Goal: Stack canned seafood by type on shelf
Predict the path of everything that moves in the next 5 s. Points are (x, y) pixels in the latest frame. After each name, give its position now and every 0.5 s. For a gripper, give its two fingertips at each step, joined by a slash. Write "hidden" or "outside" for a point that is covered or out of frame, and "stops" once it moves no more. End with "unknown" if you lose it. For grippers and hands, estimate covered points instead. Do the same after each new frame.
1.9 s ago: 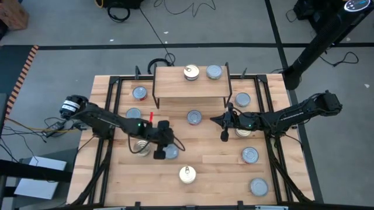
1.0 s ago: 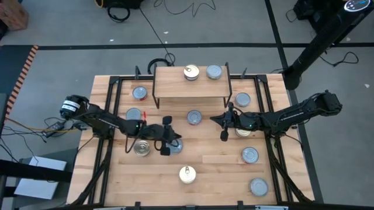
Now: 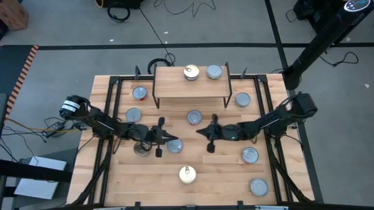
pink-labeled can with silver lid: (175, 145) (175, 145) (175, 145) (175, 145) (175, 145) (175, 145) (174, 143) (172, 141) (169, 139) stops
robot's left gripper: (178, 138)/(178, 138) (174, 132)/(174, 132) (174, 133)/(174, 133) (176, 134)/(176, 134) (175, 134)/(175, 134) (175, 134)/(175, 134) (175, 133)/(175, 133) (175, 135)/(175, 135) (175, 135)/(175, 135) (175, 134)/(175, 134) (173, 131)/(173, 131)
robot's right gripper: (196, 132)/(196, 132) (182, 146)/(182, 146) (180, 153)/(180, 153) (181, 156)/(181, 155) (183, 155)/(183, 155) (181, 154)/(181, 154) (177, 148)/(177, 147) (174, 140)/(174, 140) (173, 139)/(173, 138) (170, 136)/(171, 135) (173, 136)/(173, 134)

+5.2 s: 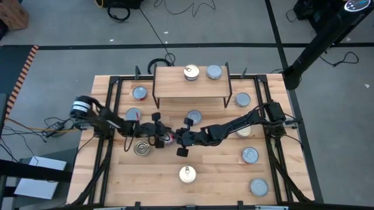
pink-labeled can with silver lid: (169, 138) (170, 138) (171, 138) (172, 138) (172, 138) (172, 138) (172, 138) (175, 134) (178, 120) (175, 100) (172, 80)
robot's left gripper: (171, 129)/(171, 129) (166, 125)/(166, 125) (166, 131)/(167, 134) (168, 134)/(170, 143) (167, 131)/(171, 141) (168, 132)/(172, 142) (171, 135)/(173, 142) (173, 135)/(175, 140) (175, 116)/(177, 122) (170, 90)/(172, 96) (170, 77)/(171, 82)
robot's right gripper: (173, 136)/(174, 134) (180, 131)/(181, 128) (190, 133)/(190, 132) (199, 137)/(200, 136) stops

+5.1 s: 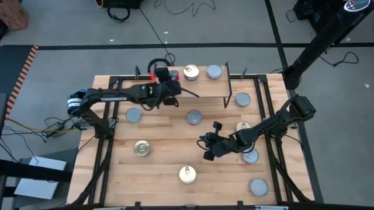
robot's left gripper: (171, 76)/(172, 82) (171, 75)/(172, 80) (171, 75)/(172, 81) (173, 76)/(173, 83) (180, 82)/(181, 88) (182, 99)/(182, 100) (181, 117)/(181, 118) (177, 127)/(177, 128) (168, 127)/(168, 127) (160, 126)/(160, 127) (160, 127)/(160, 127)
robot's right gripper: (200, 137)/(200, 137) (200, 137)/(200, 137) (200, 137)/(200, 137) (199, 138)/(200, 137) (199, 139)/(200, 138) (199, 137)/(200, 137) (199, 139)/(199, 138) (198, 139)/(199, 137) (198, 136)/(199, 135) (209, 143)/(210, 141) (219, 142)/(219, 140)

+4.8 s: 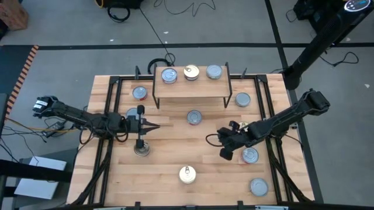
robot's right gripper: (219, 142)/(220, 140) (219, 142)/(219, 140) (206, 138)/(206, 138) (199, 118)/(200, 118) (196, 115)/(196, 115) (195, 114)/(195, 114) (192, 126)/(192, 126) (164, 133)/(165, 133) (148, 145)/(148, 144) (147, 149)/(147, 148) (147, 149)/(147, 148)

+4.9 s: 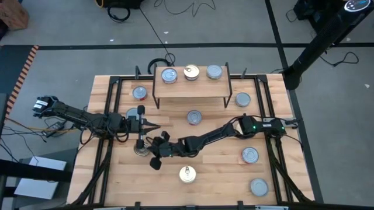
blue-labeled can with gold end: (142, 148) (142, 148) (142, 148) (142, 148) (142, 148) (142, 148) (144, 147) (148, 144) (155, 143) stops
robot's right gripper: (147, 149)/(147, 148) (146, 146)/(147, 146) (146, 145)/(147, 145) (147, 149)/(147, 149) (147, 149)/(147, 149) (144, 148)/(144, 148) (148, 147)/(148, 147) (152, 146)/(152, 146) (160, 143)/(160, 143) stops

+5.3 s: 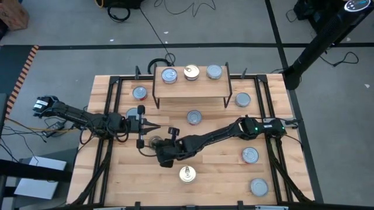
blue-labeled can with gold end: (156, 143) (156, 143) (156, 143) (156, 143) (165, 142) (186, 139) (200, 146) (204, 146) (202, 143) (200, 140) (199, 139)
robot's right gripper: (163, 144)/(163, 144) (164, 146)/(164, 146) (165, 152)/(165, 150) (162, 151)/(161, 147) (170, 149)/(170, 149) (177, 148)/(177, 148) (203, 148)/(203, 148) (217, 152)/(217, 152) (198, 159)/(198, 159) (209, 149)/(209, 149) (209, 146)/(209, 146)

